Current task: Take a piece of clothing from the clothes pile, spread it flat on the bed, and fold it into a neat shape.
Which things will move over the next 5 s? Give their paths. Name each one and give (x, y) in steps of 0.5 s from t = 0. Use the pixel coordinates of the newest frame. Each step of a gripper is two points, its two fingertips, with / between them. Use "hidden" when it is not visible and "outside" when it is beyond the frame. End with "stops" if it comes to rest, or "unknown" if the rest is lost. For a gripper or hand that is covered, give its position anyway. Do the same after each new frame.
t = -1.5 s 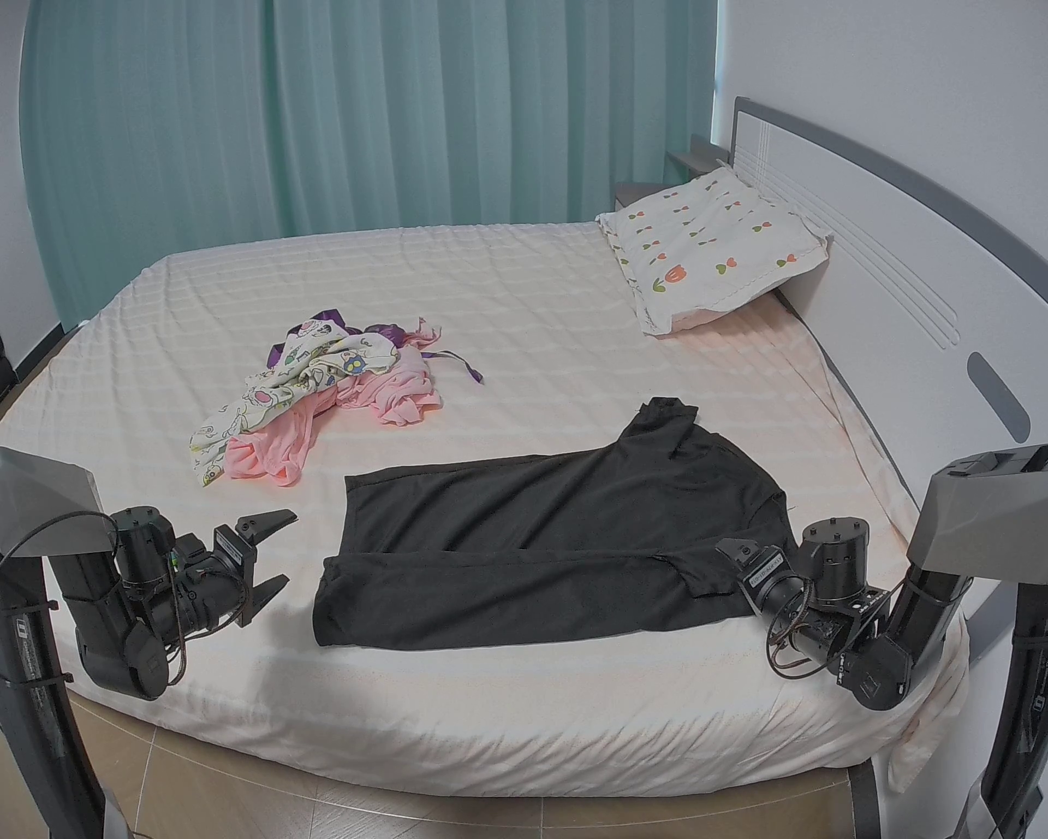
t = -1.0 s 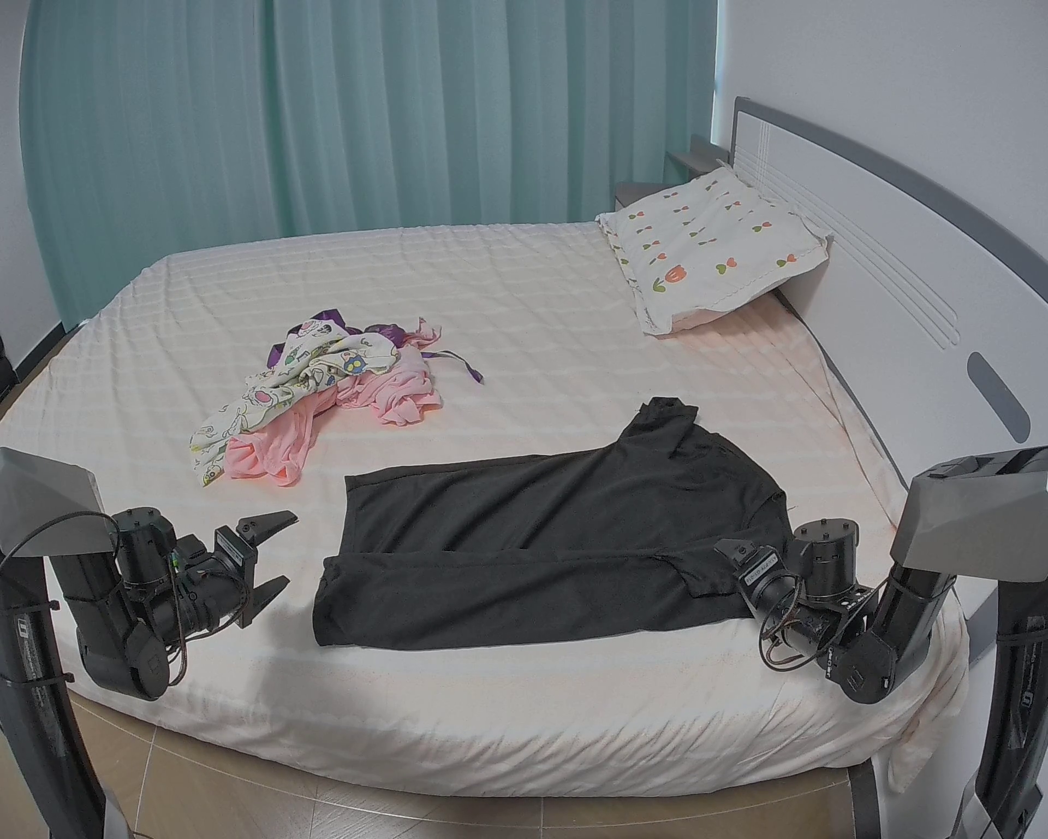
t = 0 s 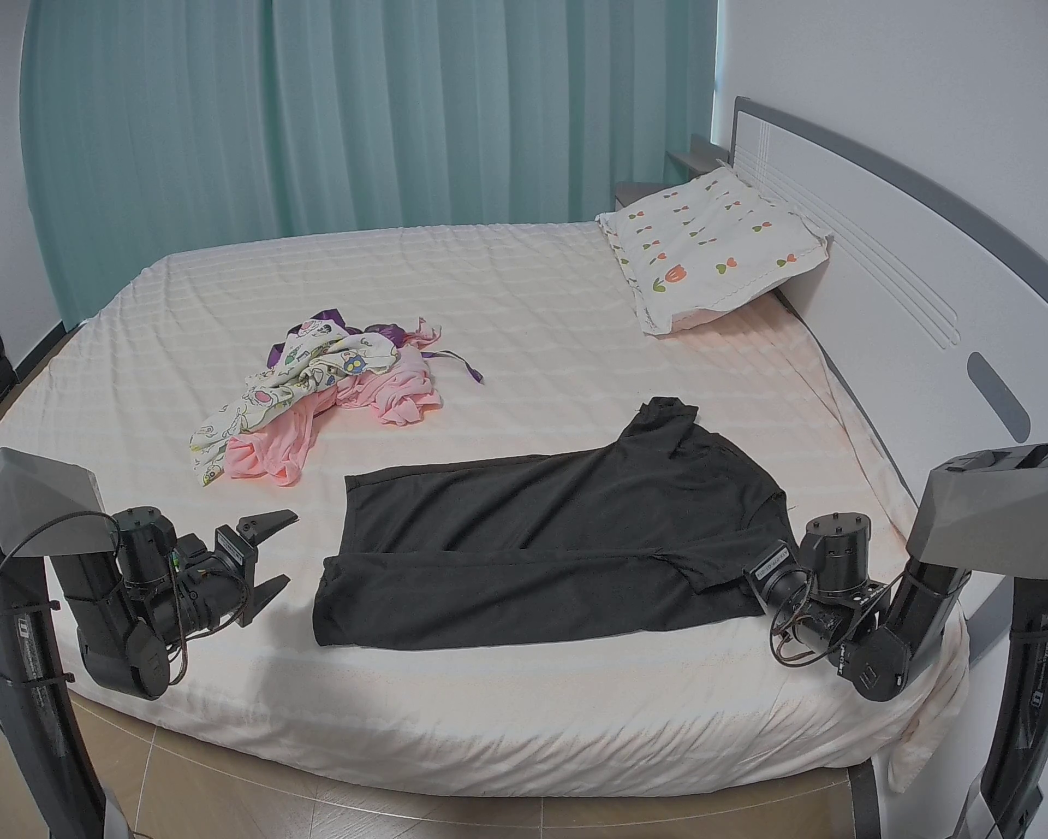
black T-shirt: (575, 541) (575, 541) (575, 541) (575, 541) (575, 541) (575, 541) (576, 555) (579, 584) (581, 604) stops
robot's left gripper: (286, 576)/(294, 516) (286, 577)/(294, 517) (285, 577)/(293, 516) (285, 577)/(293, 516) (285, 576)/(293, 516) (284, 576)/(292, 516) (273, 566)/(281, 505) (272, 564)/(281, 503) (297, 565)/(318, 509) (301, 540)/(345, 500) (320, 553)/(367, 527)
robot's right gripper: (748, 568)/(750, 571) (760, 540)/(762, 543) (765, 512)/(768, 514) (772, 501)/(775, 503) (769, 521)/(788, 535) (753, 521)/(810, 563) (746, 516)/(791, 567) (749, 527)/(793, 578) (750, 527)/(794, 578) (743, 531)/(788, 582) (741, 531)/(785, 582)

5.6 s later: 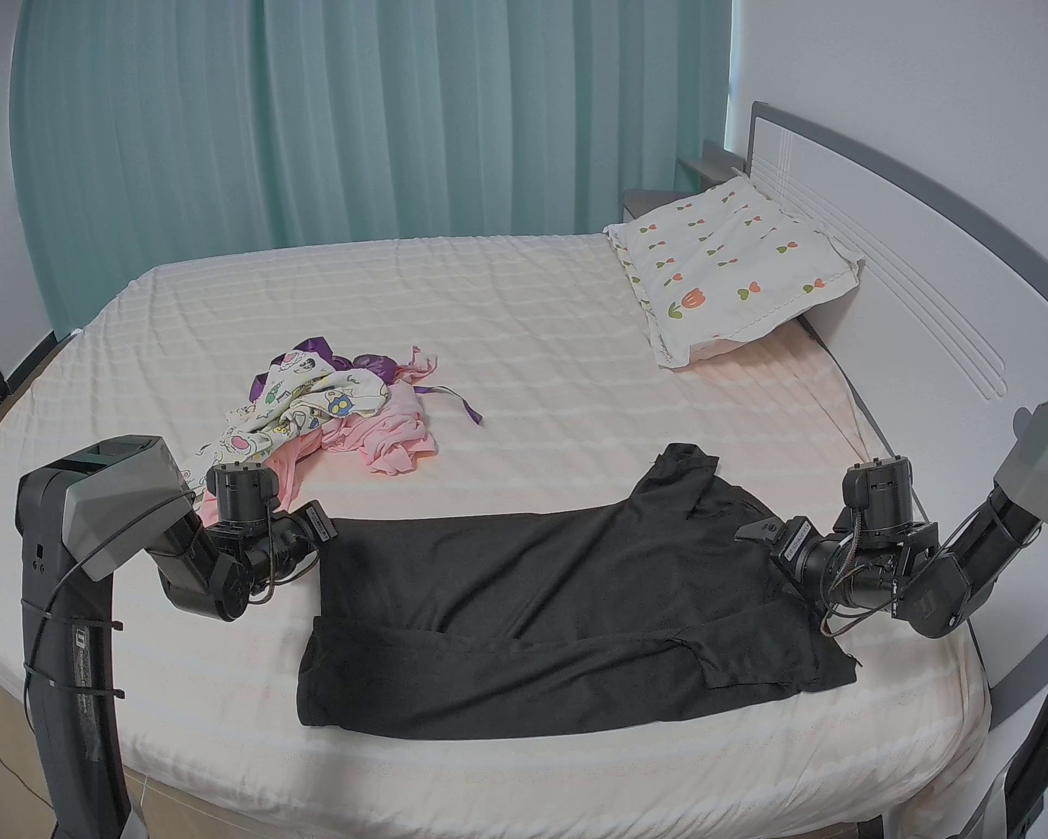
black T-shirt: (576, 610) (575, 608) (574, 607) (574, 605) (572, 602) (571, 597) (569, 594) (569, 592) (568, 590) (569, 607) (571, 632)
robot's left gripper: (324, 523)/(327, 521) (317, 519)/(320, 517) (312, 514)/(315, 512) (310, 507)/(313, 505) (314, 505)/(317, 503) (304, 499)/(306, 497) (298, 495)/(300, 493) (291, 489)/(294, 487) (292, 490)/(294, 488) (284, 504)/(287, 502) (286, 558)/(289, 556)
robot's right gripper: (740, 534)/(785, 585) (739, 509)/(783, 559) (715, 483)/(769, 499) (720, 481)/(770, 487) (725, 492)/(729, 493) (749, 472)/(751, 473) (772, 450)/(774, 452) (773, 460)/(775, 462) (781, 455)/(783, 457) (796, 491)/(798, 493) (809, 544)/(811, 545)

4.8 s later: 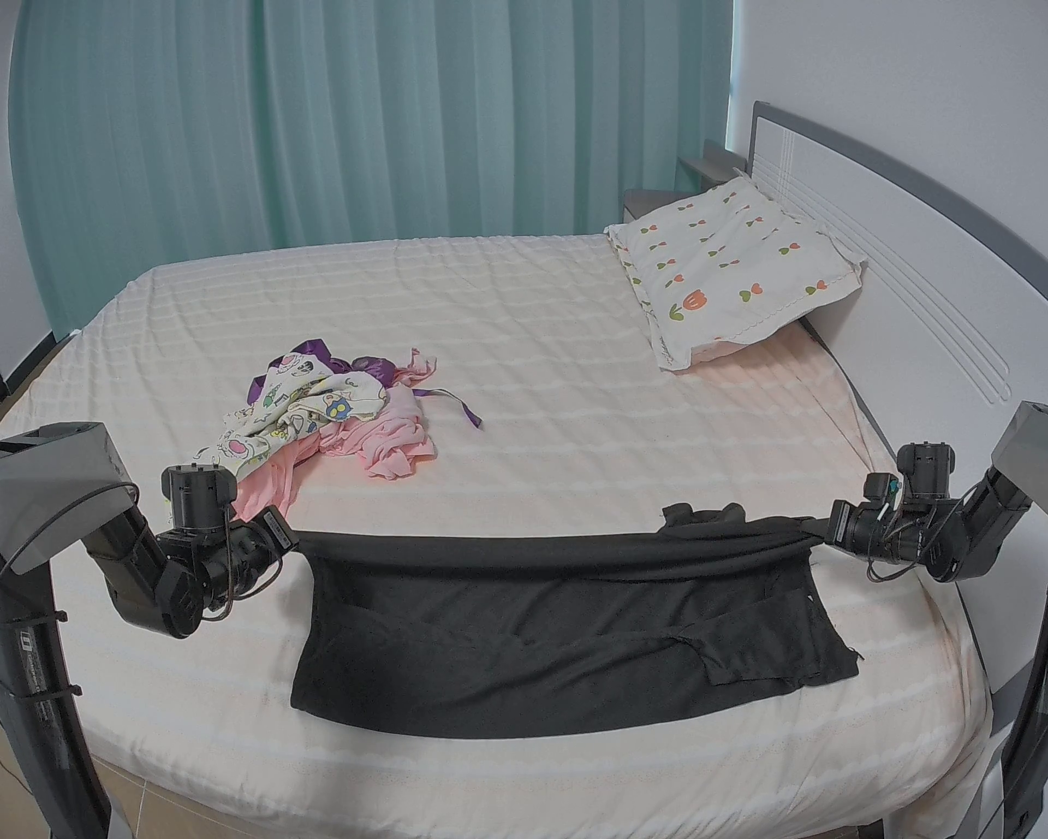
robot's left gripper: (283, 534)/(286, 532) (286, 579)/(293, 574) (264, 607)/(312, 566) (262, 585)/(287, 519) (270, 598)/(293, 530) (272, 602)/(296, 535) (274, 603)/(297, 536) (274, 605)/(297, 538) (276, 606)/(299, 540) stops
robot's right gripper: (807, 525)/(809, 526) (807, 565)/(811, 566) (802, 541)/(841, 563) (786, 509)/(820, 551) (757, 510)/(795, 544) (767, 547)/(773, 552) (789, 568)/(792, 570) (797, 574)/(806, 579) (773, 538)/(810, 564) (771, 561)/(788, 571) (775, 558)/(797, 572)

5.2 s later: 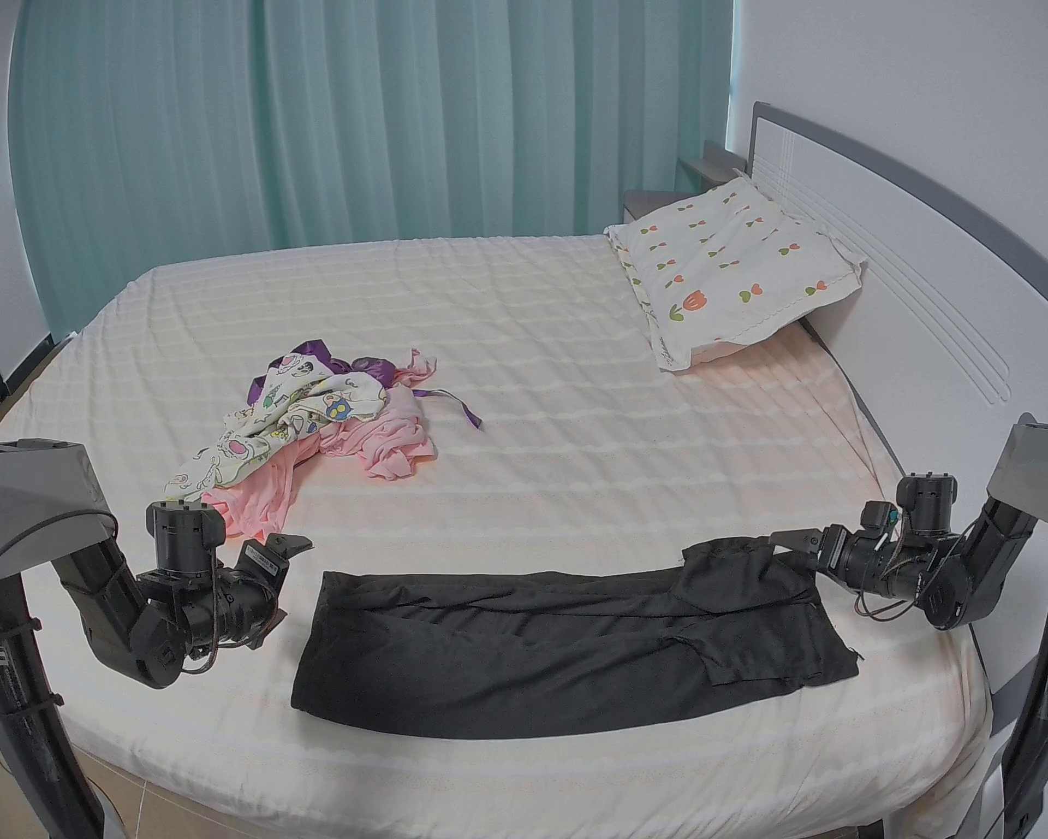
black T-shirt: (575, 644) (572, 615) (571, 603) (593, 605) (609, 611) stops
robot's left gripper: (284, 611)/(309, 545) (289, 623)/(316, 556) (292, 618)/(320, 550) (297, 616)/(324, 548) (350, 650)/(393, 592) (350, 690)/(400, 637) (342, 695)/(393, 641) (361, 692)/(409, 639) (374, 670)/(377, 667) (370, 662)/(372, 659) (365, 662)/(368, 659)
robot's right gripper: (774, 537)/(810, 563) (796, 496)/(832, 538) (806, 526)/(832, 586) (809, 532)/(835, 593) (809, 535)/(835, 596) (811, 534)/(837, 593) (816, 533)/(843, 592) (819, 557)/(850, 614) (818, 609)/(853, 663) (804, 603)/(839, 656) (813, 608)/(825, 626)

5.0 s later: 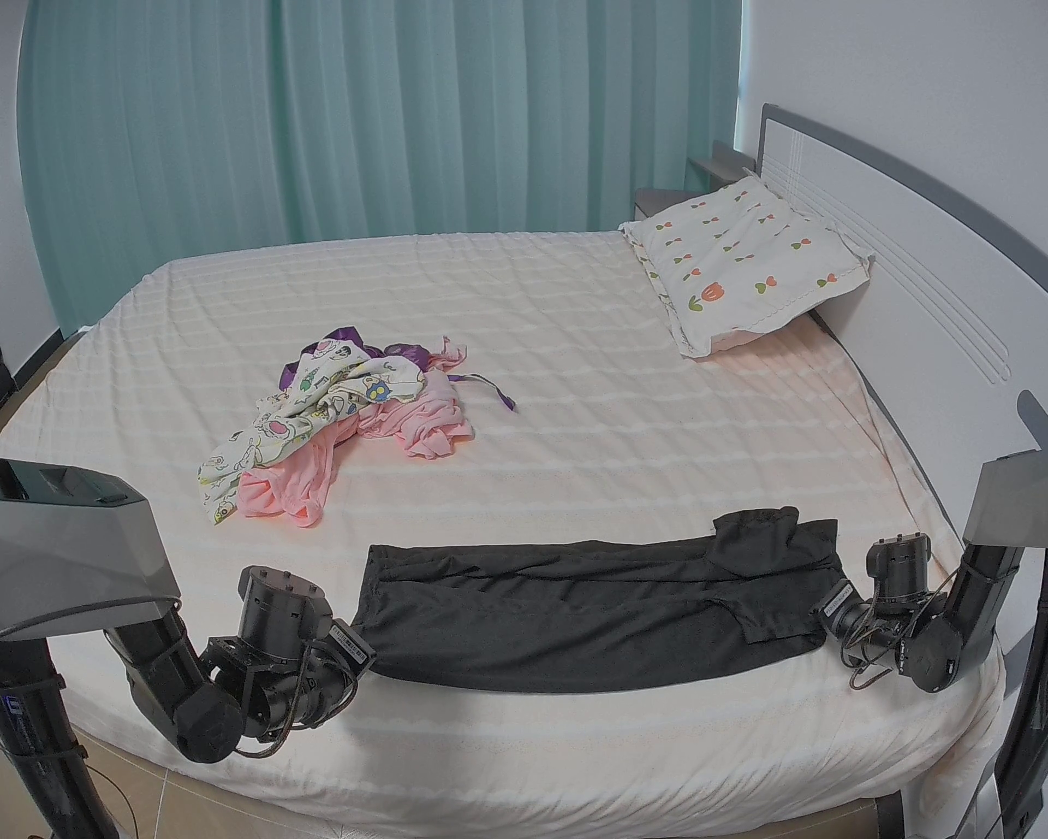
black T-shirt: (608, 608) (606, 608) (608, 625) (609, 645) stops
robot's left gripper: (365, 662)/(368, 659) (355, 660)/(358, 657) (342, 676)/(345, 673) (331, 704)/(334, 701) (309, 743)/(363, 695) (302, 657)/(349, 594) (341, 613)/(391, 551) (358, 619)/(412, 559) (380, 626)/(433, 566) (390, 617)/(436, 553) (386, 618)/(428, 562)
robot's right gripper: (813, 608)/(825, 626) (822, 636)/(824, 640) (837, 665)/(840, 668) (841, 689)/(844, 693) (822, 668)/(863, 710) (869, 610)/(907, 658) (862, 540)/(900, 590) (847, 556)/(881, 609) (844, 565)/(879, 617) (839, 573)/(875, 624) (833, 578)/(869, 629)

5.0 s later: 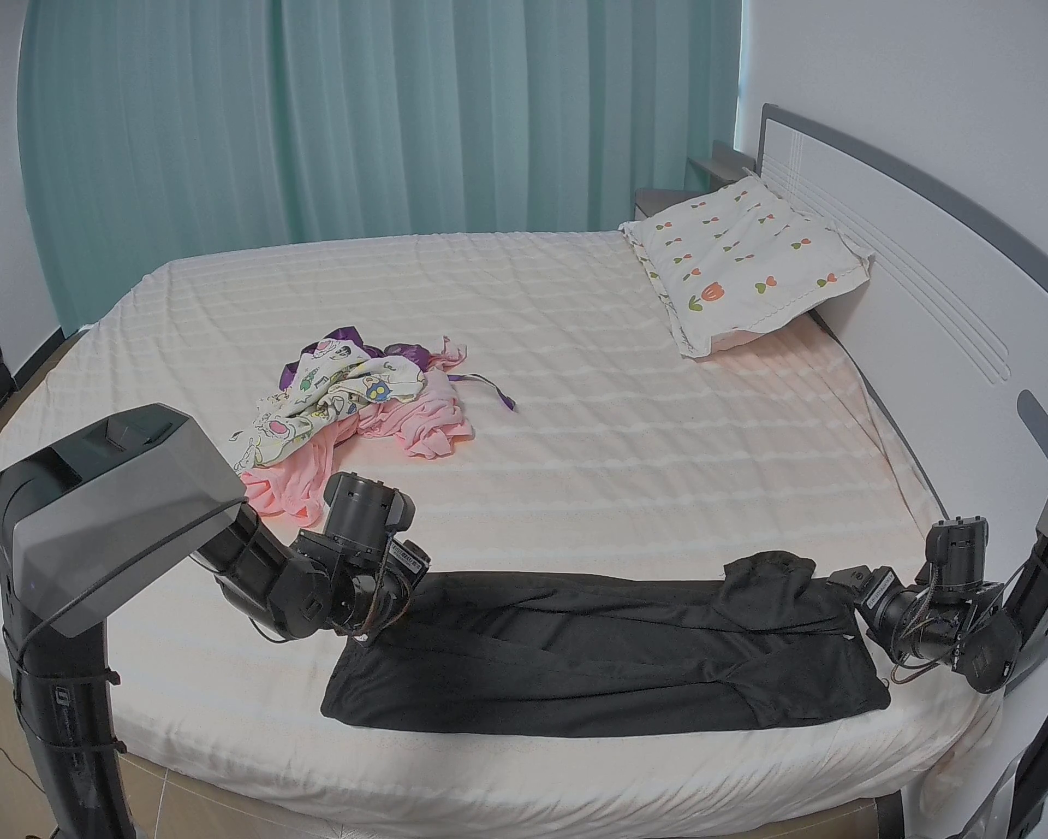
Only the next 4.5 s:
black T-shirt: (609, 651) (609, 651) (608, 649) (606, 647) (605, 645) (603, 637) (604, 641) (606, 645) (604, 628) (603, 614)
robot's left gripper: (386, 618)/(428, 562) (398, 592)/(401, 589) (393, 566)/(396, 562) (389, 555)/(391, 552) (388, 554)/(391, 550) (377, 515)/(380, 511) (373, 506)/(375, 502) (370, 553)/(373, 549) (368, 537)/(370, 534) (349, 505)/(351, 501)
robot's right gripper: (833, 578)/(869, 629) (829, 578)/(865, 630) (802, 572)/(835, 630) (766, 572)/(803, 628) (789, 605)/(792, 608) (821, 542)/(822, 545) (831, 530)/(833, 533) (831, 574)/(833, 577) (832, 535)/(833, 538) (830, 493)/(832, 496)

